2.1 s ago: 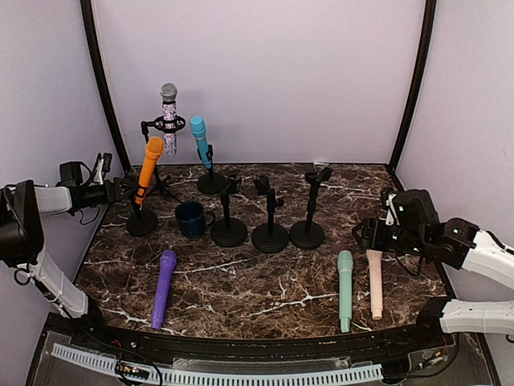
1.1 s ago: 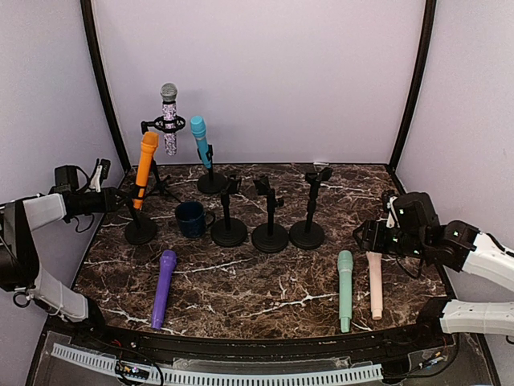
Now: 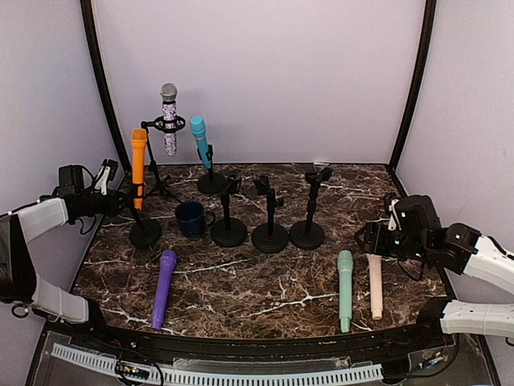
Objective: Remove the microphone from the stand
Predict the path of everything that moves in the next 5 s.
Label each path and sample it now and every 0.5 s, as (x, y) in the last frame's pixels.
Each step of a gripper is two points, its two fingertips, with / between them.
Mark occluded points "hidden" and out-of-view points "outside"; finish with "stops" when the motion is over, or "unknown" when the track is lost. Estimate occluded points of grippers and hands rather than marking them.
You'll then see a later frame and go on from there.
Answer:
orange microphone: (138, 168) (131, 159) (170, 157) (255, 201) (279, 215) (278, 226) (279, 228) (281, 228) (285, 227) (290, 227) (293, 229)
black round-base microphone stand: (141, 221) (134, 215) (167, 220) (228, 262) (248, 272) (246, 278) (246, 278) (247, 277) (249, 276) (252, 277) (255, 278)
left gripper: (132, 198)/(132, 203) (125, 193)/(125, 199) (157, 194)/(155, 201) (227, 230)/(223, 237) (248, 241)/(244, 247) (247, 249)/(243, 256) (247, 250)/(243, 257) (248, 251)/(244, 258) (252, 250)/(248, 257) (255, 251)/(251, 258) (258, 253)/(254, 259)
right gripper: (356, 233)/(359, 245) (358, 233)/(361, 245) (349, 220)/(360, 237) (326, 197)/(331, 206) (288, 199)/(292, 207) (274, 194)/(280, 203) (275, 196)/(281, 205) (277, 198)/(282, 207) (283, 194)/(287, 203) (288, 195)/(293, 203) (291, 197)/(295, 206)

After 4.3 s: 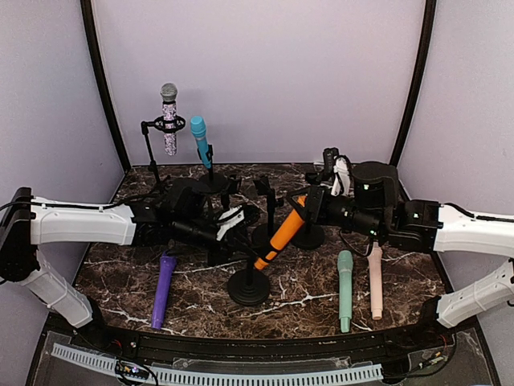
orange microphone: (289, 227) (292, 228) (295, 229) (298, 229) (301, 229) (305, 229) (307, 228) (309, 227) (311, 225) (319, 217) (334, 211)
black round-base microphone stand: (251, 277) (254, 277) (257, 278) (259, 278) (262, 278) (264, 277) (266, 277) (267, 277) stops
left gripper: (254, 251)/(250, 257) (257, 252)/(253, 259) (260, 254)/(256, 260) (262, 254)/(258, 260) (265, 254)/(261, 260) (268, 254)/(264, 260) (270, 253)/(266, 260) (271, 253)/(267, 260) stops
right gripper: (288, 194)/(292, 203) (290, 196)/(295, 205) (292, 198)/(297, 207) (295, 197)/(300, 206) (298, 199)/(303, 208) (301, 200)/(306, 209) (306, 196)/(310, 205) (308, 194)/(312, 203) (311, 192)/(315, 200) (318, 178)/(322, 187) (334, 170)/(339, 179)

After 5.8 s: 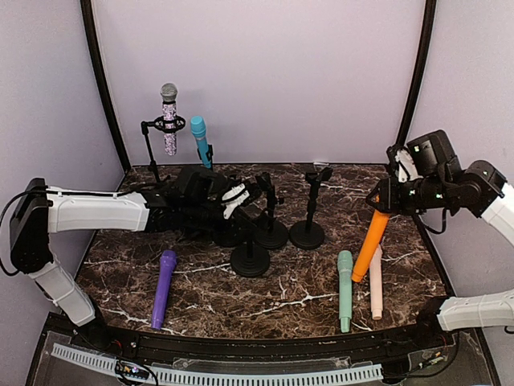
orange microphone: (374, 234) (373, 274) (365, 284) (362, 288) (360, 288) (356, 288) stops
black round-base microphone stand: (250, 247) (253, 229) (255, 224) stops
black round-base microphone stand: (270, 217) (275, 204) (278, 201) stops
black round-base microphone stand: (229, 217) (225, 210) stops
mint green microphone: (345, 290) (345, 290) (345, 290) (344, 290) (339, 290) (331, 290) (324, 290) (319, 290) stops
left gripper: (255, 223)/(251, 229) (258, 205)/(254, 212) (258, 199)/(254, 207) (233, 180)/(229, 192) (182, 180)/(176, 189) (159, 191)/(150, 204) (147, 174)/(139, 186) (145, 144)/(140, 153) (148, 139)/(144, 148) (151, 138)/(148, 144) (143, 139)/(140, 144)
right gripper: (368, 196)/(372, 205) (363, 239)/(369, 245) (355, 247)/(363, 252) (351, 251)/(360, 255) (350, 245)/(358, 251) (350, 234)/(355, 241) (350, 220)/(356, 230) (353, 209)/(361, 221) (355, 197)/(363, 210) stops

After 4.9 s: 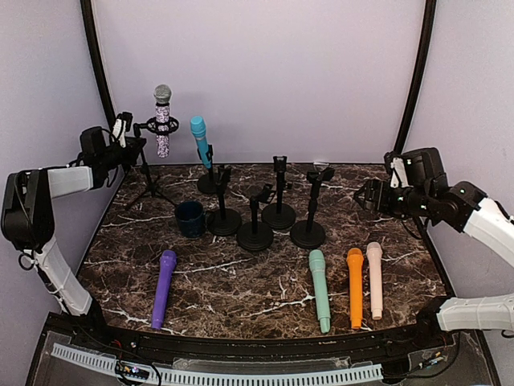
glittery microphone with silver head: (162, 120) (178, 131) (206, 154) (235, 178) (251, 194) (257, 206) (258, 216) stops
black tripod stand with shock mount: (150, 166) (164, 180) (190, 207) (216, 233) (229, 246) (233, 251) stops
left gripper: (145, 141)/(143, 146) (157, 153)/(155, 159) (183, 176)/(181, 182) (208, 200)/(206, 206) (221, 213)/(219, 220) (225, 218)/(224, 228) (223, 214)/(222, 235) (212, 234)/(213, 250) (208, 248)/(209, 255) (217, 256)/(217, 262) (212, 255)/(216, 265)
right gripper: (354, 195)/(361, 207) (352, 192)/(359, 204) (346, 191)/(352, 201) (340, 191)/(345, 199) (338, 192)/(343, 199) (338, 194)/(343, 201) (338, 195)/(343, 202) (339, 197)/(344, 204) (338, 201)/(343, 208) stops

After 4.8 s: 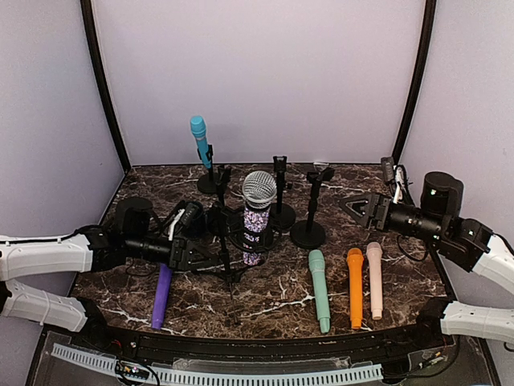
glittery microphone with silver head: (257, 216) (257, 216) (257, 216) (257, 216) (258, 216) (258, 216) (268, 219) (265, 219) stops
left gripper: (217, 257)/(217, 263) (206, 252)/(214, 268) (208, 247)/(219, 262) (212, 250)/(220, 262) (216, 253)/(220, 263) (220, 256)/(221, 263) (223, 259)/(223, 265) (223, 261)/(222, 266) (222, 261)/(222, 266) (214, 262)/(213, 266) (205, 257)/(205, 265)

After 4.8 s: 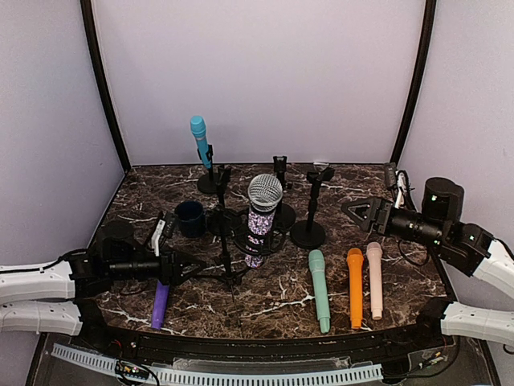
glittery microphone with silver head: (261, 218) (261, 218) (261, 218) (261, 218) (263, 219) (264, 219) (262, 218) (273, 221) (278, 223) (262, 218) (261, 218)
left gripper: (206, 262)/(204, 266) (205, 248)/(209, 264) (209, 249)/(220, 271) (216, 251)/(224, 271) (218, 255)/(223, 265) (220, 257)/(222, 265) (220, 259)/(220, 266) (224, 260)/(223, 266) (225, 260)/(224, 265) (219, 261)/(219, 265) (208, 253)/(208, 259)

